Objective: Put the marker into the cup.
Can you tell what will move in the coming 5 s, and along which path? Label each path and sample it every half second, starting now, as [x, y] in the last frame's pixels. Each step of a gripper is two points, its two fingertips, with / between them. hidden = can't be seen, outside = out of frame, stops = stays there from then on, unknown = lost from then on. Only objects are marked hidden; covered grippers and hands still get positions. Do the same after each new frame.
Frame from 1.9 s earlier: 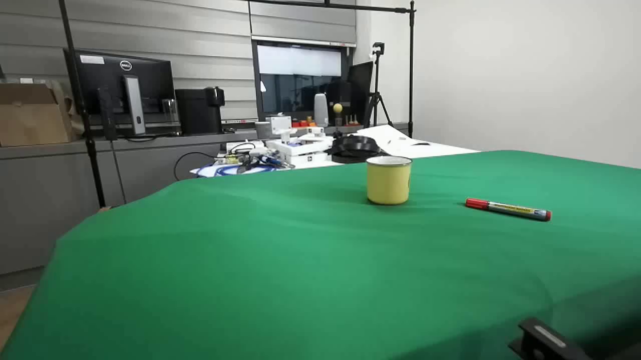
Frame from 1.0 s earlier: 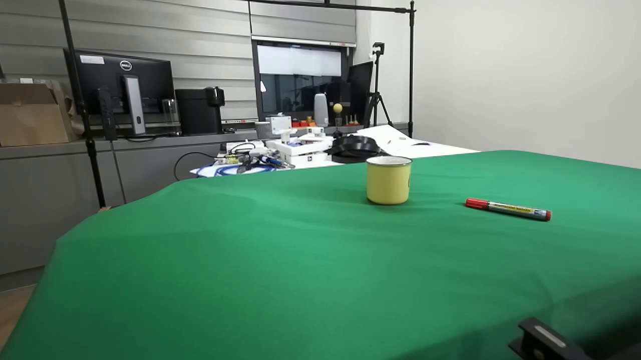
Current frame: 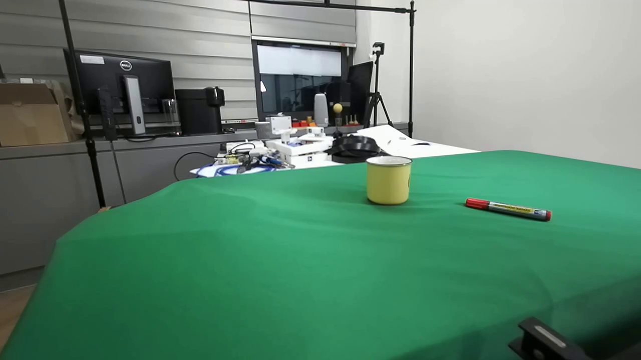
gripper: outside outside outside [534, 31]/[535, 16] [531, 90]/[529, 87] [525, 139]/[527, 143] [524, 146]/[525, 151] [510, 149]/[517, 155] [494, 161]/[496, 171] [480, 176]/[475, 187] [474, 184]/[467, 197]

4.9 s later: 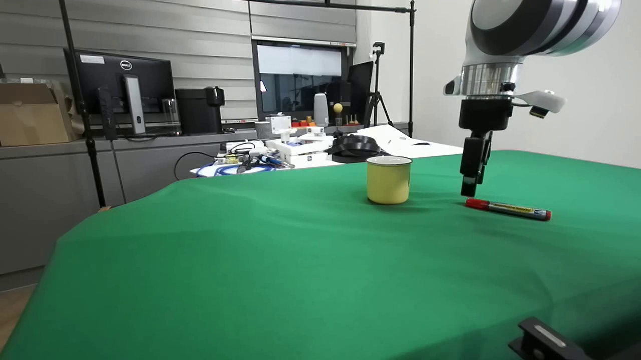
red-capped marker: [508, 209] [508, 209] [508, 209] [508, 210] [508, 204] [499, 177] [491, 150] [480, 123] [474, 112] [459, 102] [426, 78]
gripper: [474, 182]/[467, 195] [475, 189]/[467, 201] [476, 194]/[468, 206] [474, 203]/[470, 209] [475, 205]/[474, 208] [472, 194]/[470, 196] [459, 154]/[457, 154] [449, 120]/[447, 120] [445, 105]/[443, 105] [445, 107]/[443, 107] [407, 70]/[404, 71]

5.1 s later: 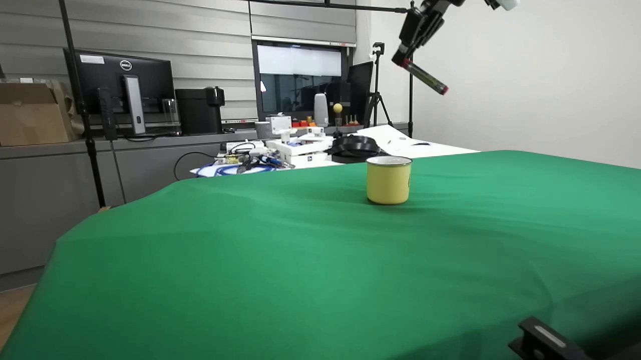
red-capped marker: [422, 75] [386, 36] [382, 40] [382, 41] [377, 61] [374, 85] [374, 106] [376, 122] [382, 140] [386, 151] [386, 172]
gripper: [400, 62]/[396, 62] [369, 15]/[365, 14] [366, 21]/[362, 21] [366, 21]/[362, 21] [363, 33]/[359, 32] [359, 67]/[355, 66] [354, 87]/[350, 87] [358, 105]/[355, 105] [368, 119]/[364, 119] [372, 131]/[368, 131] [372, 104]/[362, 104]

